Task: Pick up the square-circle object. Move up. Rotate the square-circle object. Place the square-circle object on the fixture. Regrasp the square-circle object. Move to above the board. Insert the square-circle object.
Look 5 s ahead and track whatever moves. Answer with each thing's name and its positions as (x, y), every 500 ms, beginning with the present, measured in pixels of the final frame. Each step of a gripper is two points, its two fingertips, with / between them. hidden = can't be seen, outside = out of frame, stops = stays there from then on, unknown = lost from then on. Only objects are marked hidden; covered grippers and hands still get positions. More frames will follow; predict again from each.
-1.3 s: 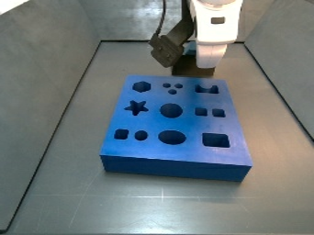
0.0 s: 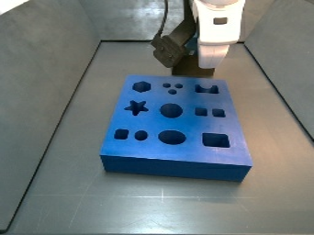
light blue square-circle peg: (195, 46) (187, 29) (178, 15) (168, 11) (158, 6) (148, 3) (144, 6) (146, 9) (148, 11) (147, 13) (146, 19)
gripper: (200, 51)/(200, 33) (195, 38)/(194, 23) (183, 14)/outside outside outside outside outside outside outside outside outside

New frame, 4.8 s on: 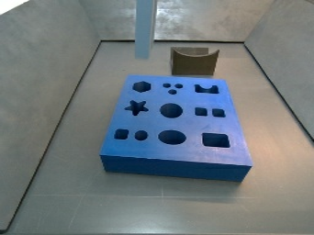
light blue square-circle peg: (146, 15) (146, 26) (145, 39) (143, 53) (140, 68) (136, 80) (131, 89) (121, 93) (115, 94) (117, 94) (122, 94)
gripper: outside outside outside (158, 20)/(146, 12) (150, 48)/(149, 38) (141, 65)/(147, 53) (135, 75)/(141, 61) (124, 77)/(131, 63) (116, 80)/(124, 66) (119, 79)/(126, 65) (124, 78)/(130, 65)

